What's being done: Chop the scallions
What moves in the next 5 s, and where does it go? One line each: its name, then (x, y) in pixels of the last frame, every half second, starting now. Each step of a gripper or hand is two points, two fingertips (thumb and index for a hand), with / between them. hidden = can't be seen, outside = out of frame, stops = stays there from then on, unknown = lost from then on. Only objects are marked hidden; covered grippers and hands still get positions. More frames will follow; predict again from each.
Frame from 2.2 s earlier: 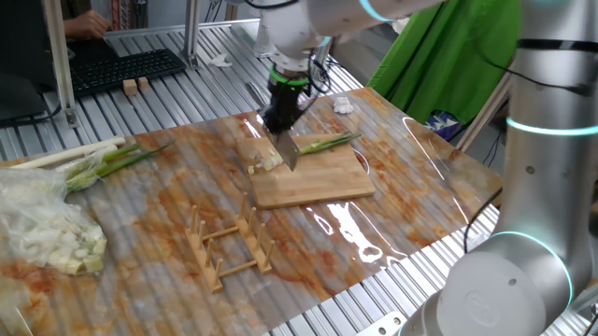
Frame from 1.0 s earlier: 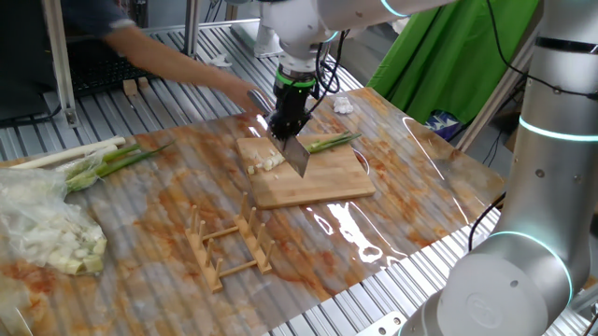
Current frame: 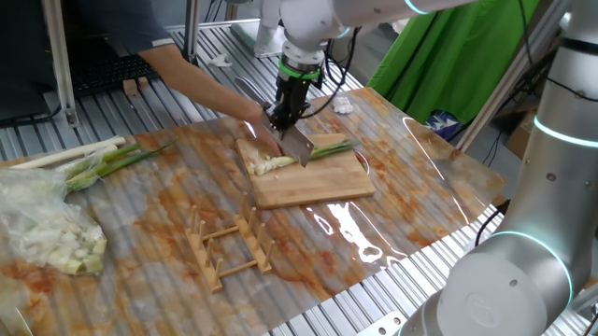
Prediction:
human hand: (278, 155)/(288, 151) (263, 124)/(277, 126) (200, 65)/(213, 64) (126, 21)/(138, 15) (98, 34)/(108, 23) stops

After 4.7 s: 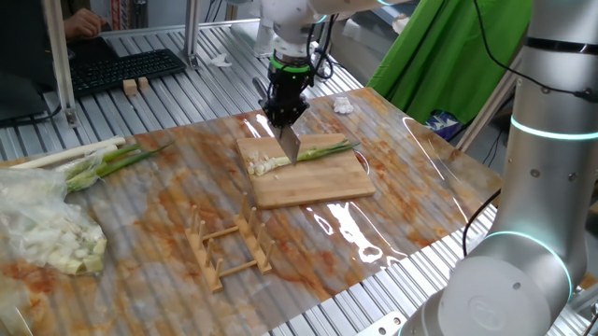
steel cleaver: (281, 131) (283, 134) (284, 138) (286, 143) (286, 151) (285, 155) (286, 154) (290, 148) (294, 143) stops
gripper: (279, 136)/(279, 136) (279, 140)/(280, 140) (282, 143)/(283, 143) (283, 148)/(283, 147) (282, 157)/(282, 157) (279, 159)/(280, 159) (283, 157)/(283, 157) (287, 152)/(288, 152) (292, 147)/(292, 147) (291, 149)/(292, 149) (288, 157)/(288, 157)

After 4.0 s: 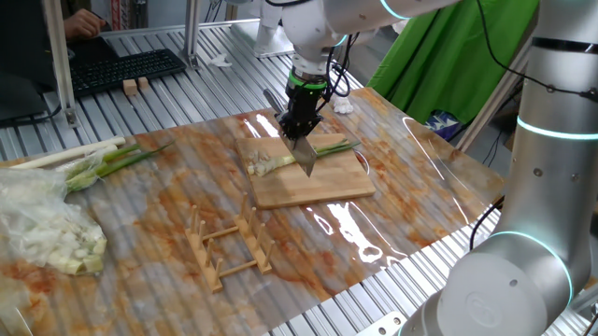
steel cleaver: (294, 143) (293, 142) (291, 140) (289, 139) (287, 138) (285, 137) (283, 135) (282, 134) (280, 133) (284, 133) (291, 134)
gripper: (292, 147)/(292, 147) (291, 149)/(292, 149) (288, 157)/(288, 157) (286, 155)/(286, 155) (279, 149)/(280, 149) (271, 139)/(271, 139) (265, 133)/(265, 133) (263, 131)/(263, 131) (268, 134)/(269, 134) (288, 145)/(288, 145) (294, 141)/(294, 141)

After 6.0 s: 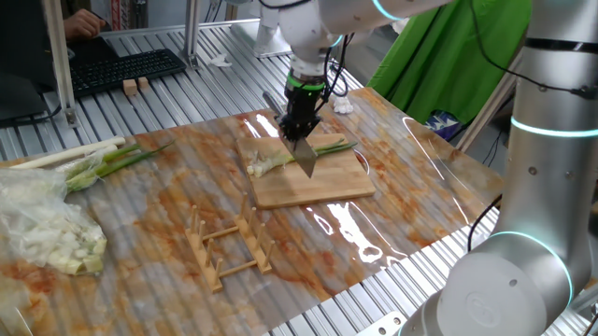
steel cleaver: (294, 144) (294, 150) (293, 147) (294, 141) (297, 138) (300, 134) stops
gripper: (291, 151)/(292, 151) (289, 158)/(289, 158) (289, 157)/(289, 157) (292, 147)/(292, 147) (295, 142)/(295, 142) (298, 139)/(298, 139) (298, 138)/(298, 138) (298, 138)/(298, 138) (297, 138)/(298, 138) (298, 138)/(298, 138) (303, 138)/(303, 138)

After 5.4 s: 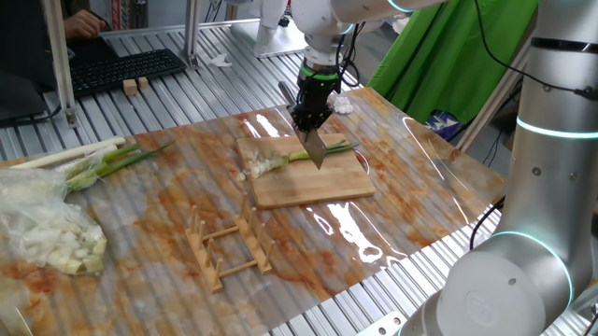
steel cleaver: (306, 134) (306, 136) (304, 138) (302, 140) (301, 143) (299, 146) (299, 146) (303, 141) (310, 137) (311, 135) (303, 133)
gripper: (304, 140)/(304, 140) (303, 141)/(303, 141) (299, 143)/(300, 143) (299, 144)/(300, 144) (294, 152)/(294, 152) (293, 152)/(294, 152) (294, 152)/(295, 152) (300, 146)/(300, 146) (307, 140)/(308, 140) (309, 144)/(309, 144) (302, 151)/(302, 151)

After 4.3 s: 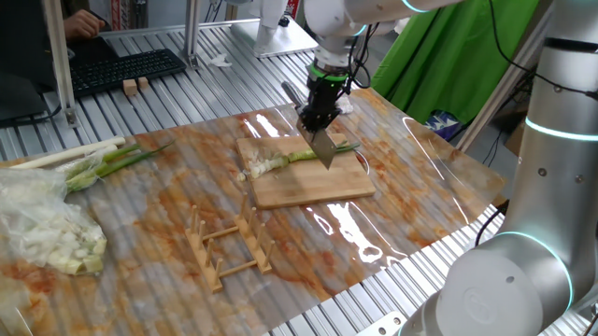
steel cleaver: (314, 135) (306, 134) (298, 132) (290, 131) (282, 129) (274, 127) (269, 126) (281, 128) (310, 132) (332, 130) (340, 125)
scallion stalk with green leaves: (323, 152) (316, 149) (309, 145) (302, 142) (295, 139) (288, 135) (282, 133) stops
human hand: (96, 34)/(106, 23) (96, 34)/(106, 23) (96, 34)/(106, 23) (96, 34)/(106, 23) (96, 34)/(106, 23) (96, 34)/(106, 23) (96, 34)/(106, 23) (96, 34)/(106, 23) (97, 32)/(107, 22) (131, 43)/(142, 37) (236, 109)/(248, 109)
gripper: (310, 141)/(311, 141) (303, 151)/(303, 151) (300, 150)/(301, 150) (292, 146)/(292, 146) (277, 138)/(277, 138) (266, 132)/(266, 132) (263, 131)/(263, 131) (279, 133)/(279, 133) (312, 137)/(313, 137) (330, 134)/(331, 134) (334, 132)/(335, 132)

